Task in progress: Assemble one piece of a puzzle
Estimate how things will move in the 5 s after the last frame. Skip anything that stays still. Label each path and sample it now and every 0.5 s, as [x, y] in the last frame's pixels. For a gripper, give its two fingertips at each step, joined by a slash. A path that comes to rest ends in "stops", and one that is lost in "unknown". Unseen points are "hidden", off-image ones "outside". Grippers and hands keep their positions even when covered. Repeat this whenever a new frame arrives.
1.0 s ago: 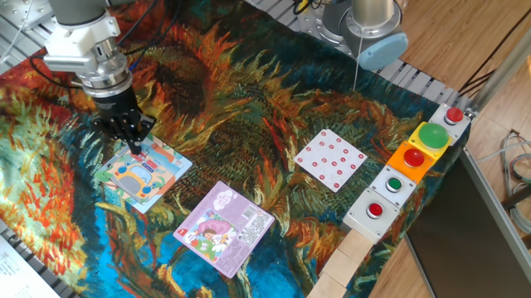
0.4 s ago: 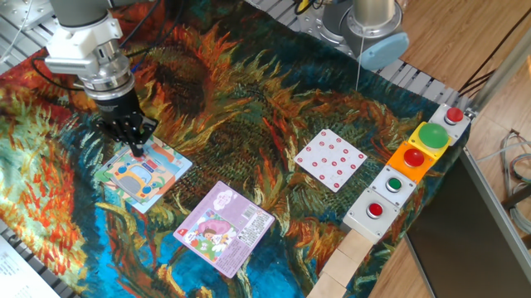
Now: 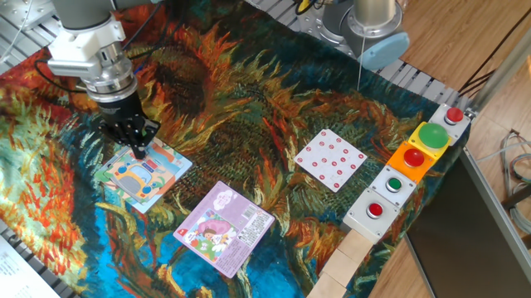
gripper: [143, 157]/[142, 157] [144, 159]/[143, 159] [144, 158]/[143, 158] [143, 155]/[142, 155] [142, 148]/[141, 148] [143, 147]/[143, 147] [144, 149]/[144, 149] [145, 150]/[144, 150] [143, 146]/[142, 146] [137, 140]/[137, 140] [128, 126]/[127, 126]

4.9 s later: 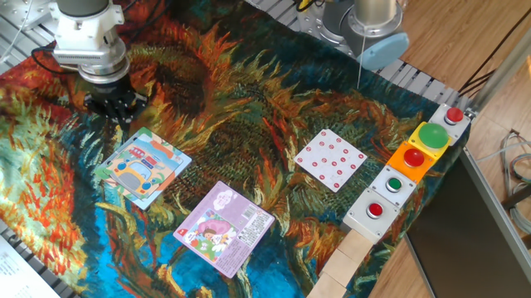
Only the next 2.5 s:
gripper: [128, 129]/[127, 129] [129, 122]/[129, 122] [135, 125]/[135, 125] [144, 134]/[143, 134] [148, 149]/[147, 149] [155, 168]/[154, 168]

